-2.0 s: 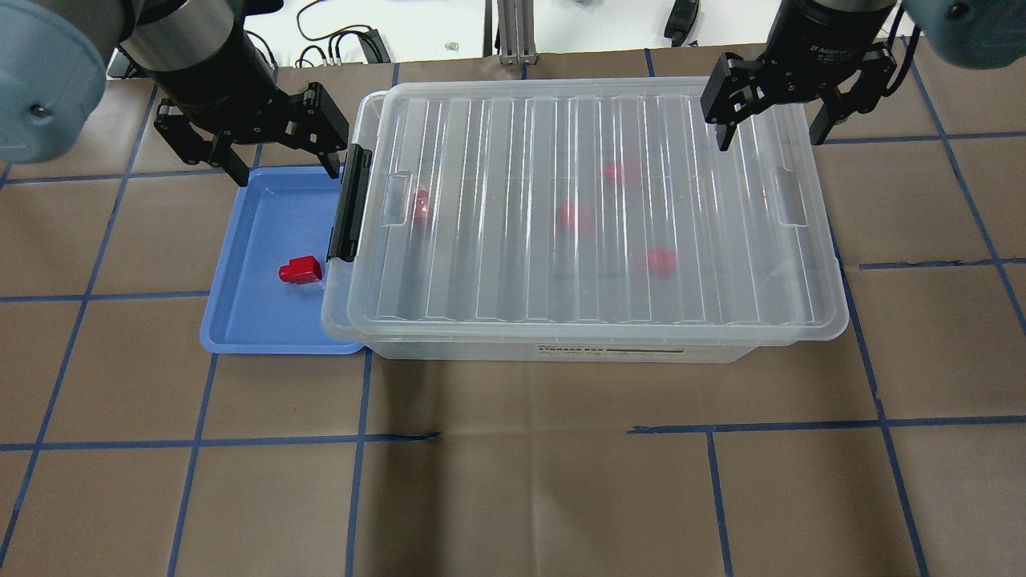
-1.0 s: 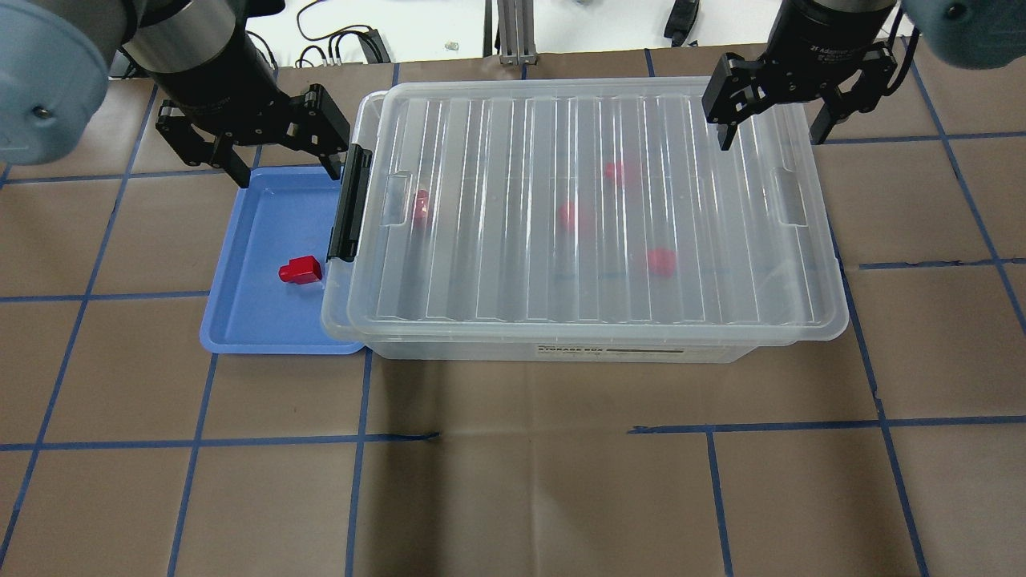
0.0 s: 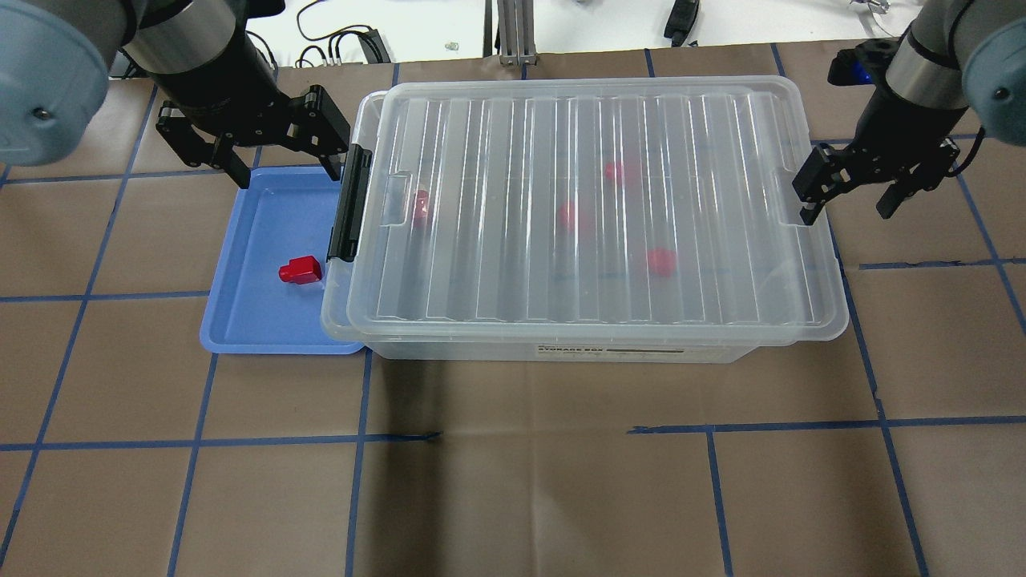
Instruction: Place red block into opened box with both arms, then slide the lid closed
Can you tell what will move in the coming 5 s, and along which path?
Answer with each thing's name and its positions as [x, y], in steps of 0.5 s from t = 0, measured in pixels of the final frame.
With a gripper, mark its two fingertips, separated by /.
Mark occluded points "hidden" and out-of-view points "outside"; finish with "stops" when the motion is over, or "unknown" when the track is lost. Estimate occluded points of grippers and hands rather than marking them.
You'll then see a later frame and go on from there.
red block: [300, 271] [300, 271] [300, 271] [300, 271] [300, 271] [300, 271] [300, 271] [300, 271] [299, 268] [293, 247] [281, 205]
clear ribbed plastic lid: [595, 208] [603, 208] [630, 208] [667, 209] [706, 211] [731, 210] stops
robot's left gripper: [252, 182]/[334, 173] [248, 178]/[329, 174] [226, 169]/[294, 188] [232, 160]/[262, 210] [261, 165]/[262, 224] [253, 204]/[251, 258] [268, 218]/[266, 268] [293, 238]/[291, 283] [308, 255]/[305, 289] [299, 244]/[298, 262] [284, 198]/[284, 217]
robot's right gripper: [807, 217]/[878, 211] [804, 233]/[872, 226] [837, 232]/[905, 226] [883, 234]/[953, 229] [929, 239]/[1000, 234] [964, 236]/outside [982, 228]/outside [955, 181]/outside [813, 120]/[907, 133] [730, 133]/[820, 145] [727, 139]/[816, 144]

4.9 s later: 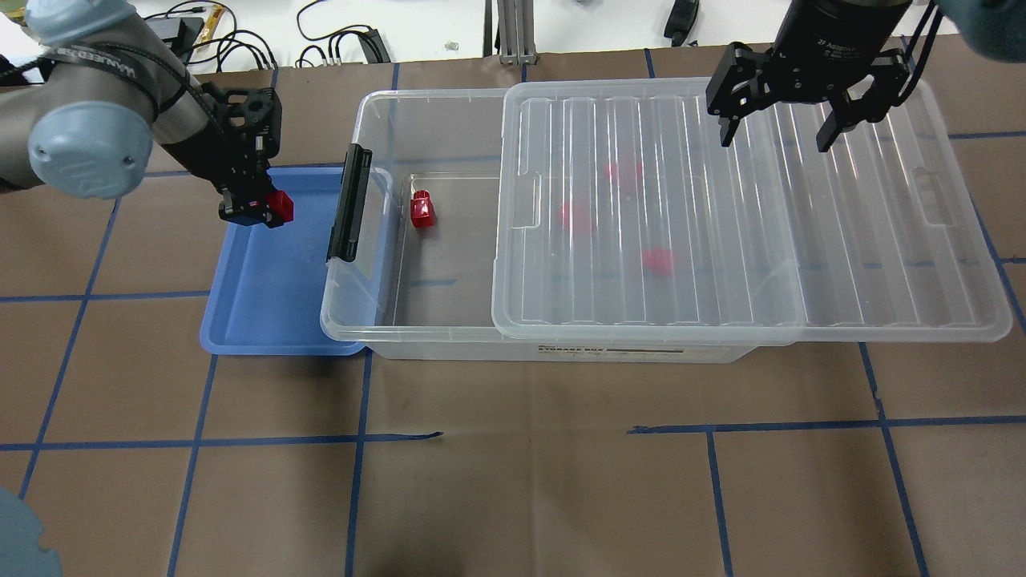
red block: [271, 207] [344, 194] [404, 212] [427, 248] [438, 263] stops
robot's left gripper: [282, 204]/[281, 223] [345, 180]/[345, 201] [412, 209]/[412, 229] [432, 244]/[433, 262] [442, 253]/[442, 271] [436, 223]/[437, 269] [410, 191]/[418, 240] [359, 164]/[398, 206] [292, 177]/[361, 200] [280, 178]/[361, 174] [275, 177]/[356, 169]
robot's right gripper: [727, 139]/[816, 144] [730, 138]/[819, 143] [730, 138]/[819, 142] [731, 138]/[820, 142] [731, 137]/[821, 143] [731, 138]/[820, 143] [747, 135]/[837, 141] [853, 142]/[941, 147] [959, 194]/outside [1014, 218]/outside [999, 234]/outside

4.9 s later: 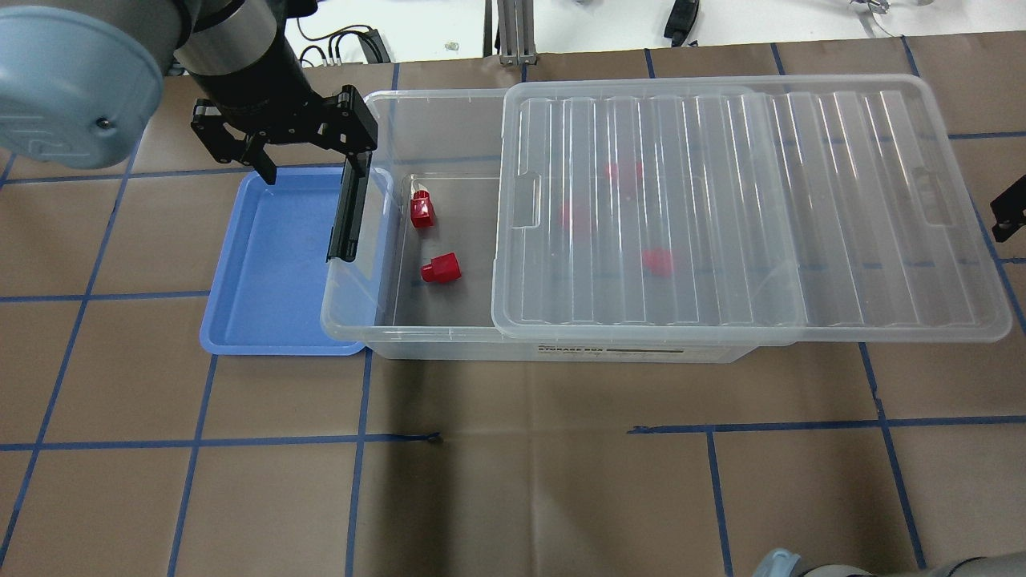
clear ribbed plastic lid: [737, 208] [731, 208] [708, 209] [684, 210] [652, 209] [615, 208] [578, 207] stops
robot's right gripper: [1003, 230]/outside [976, 238]/outside [955, 235]/outside [927, 241]/[997, 243] [893, 239]/[962, 239] [854, 232]/[922, 234] [819, 231]/[886, 233] [817, 217]/[887, 218] [836, 164]/[915, 168] [743, 150]/[828, 159] [724, 152]/[811, 160]

